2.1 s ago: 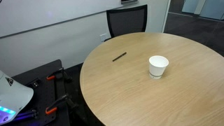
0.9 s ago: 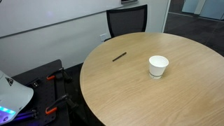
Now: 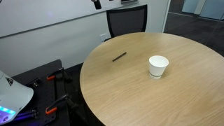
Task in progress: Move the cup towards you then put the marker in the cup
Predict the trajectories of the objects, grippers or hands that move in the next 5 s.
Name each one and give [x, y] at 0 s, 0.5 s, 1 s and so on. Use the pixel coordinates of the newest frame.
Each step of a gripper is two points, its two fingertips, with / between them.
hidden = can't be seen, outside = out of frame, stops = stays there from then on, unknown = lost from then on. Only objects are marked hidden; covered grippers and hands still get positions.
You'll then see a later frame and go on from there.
gripper: [101, 8]/[112, 0] [117, 22]/[132, 12] [129, 37]/[147, 28] [130, 38]/[148, 30] [133, 50]/[150, 43] [138, 59]/[153, 53] [138, 64]/[153, 58] [141, 67]/[154, 61] [143, 70]/[155, 65] [148, 72]/[152, 70] [151, 70]/[152, 70]

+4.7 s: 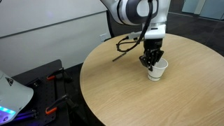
white paper cup: [157, 69] [157, 69] [159, 67] [158, 64] [155, 64] [153, 67] [151, 70] [146, 73] [141, 75] stops
gripper: [150, 71]/[152, 70] [152, 71]/[152, 70] [153, 69]/[153, 69] [151, 66]/[151, 66] [148, 66]/[149, 66] [149, 68]/[150, 67] [143, 74]/[144, 74] [136, 79]/[138, 78] [131, 79]/[141, 73] [128, 74]/[143, 63] [125, 62]/[136, 49]

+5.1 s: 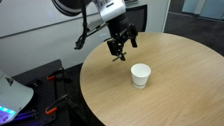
gripper: [124, 60]/[135, 47] [114, 49]/[121, 40] [111, 48]/[115, 41] [111, 55]/[113, 49] [113, 57]/[112, 52] [113, 58]/[112, 52] [118, 56]/[112, 51] [120, 57]/[113, 52] [122, 56]/[115, 52] [124, 56]/[116, 52] [125, 56]/[119, 53]

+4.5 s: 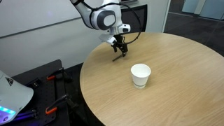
black marker: [119, 57] [119, 57] [120, 57] [120, 56] [123, 53] [126, 46] [132, 36] [134, 35] [147, 35] [155, 35] [164, 34]
gripper: [124, 56]/[116, 52] [126, 56]/[119, 53] [125, 56]/[121, 54] [124, 55]/[123, 54] [126, 53]/[125, 52] [132, 46]/[131, 45] [138, 36]/[138, 35] [140, 35]/[139, 34] [153, 34]/[153, 33] [164, 31]/[164, 30] [166, 31]/[167, 30]

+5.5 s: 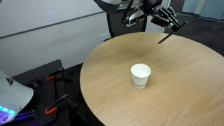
black marker: [173, 33] [175, 32] [172, 34] [162, 39] [152, 45] [145, 52] [141, 58] [142, 59] [143, 60] [145, 64] [145, 67]
gripper: [178, 30]/[179, 29] [180, 28]/[182, 27] [178, 31]/[180, 30] [165, 37]/[168, 36] [154, 41]/[157, 40] [147, 49]/[150, 48] [142, 56]/[145, 55] [142, 57]/[145, 56] [144, 57]/[147, 57] [146, 61]/[148, 60] [146, 65]/[149, 64]

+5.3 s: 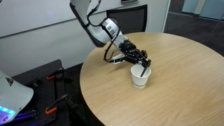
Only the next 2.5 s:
black marker: [145, 69] [141, 69] [142, 70] [144, 72] [145, 74] [145, 74]
gripper: [146, 67]/[148, 66] [141, 67]/[151, 64] [139, 66]/[152, 61] [139, 65]/[153, 60] [140, 59]/[154, 53] [141, 44]/[157, 36]

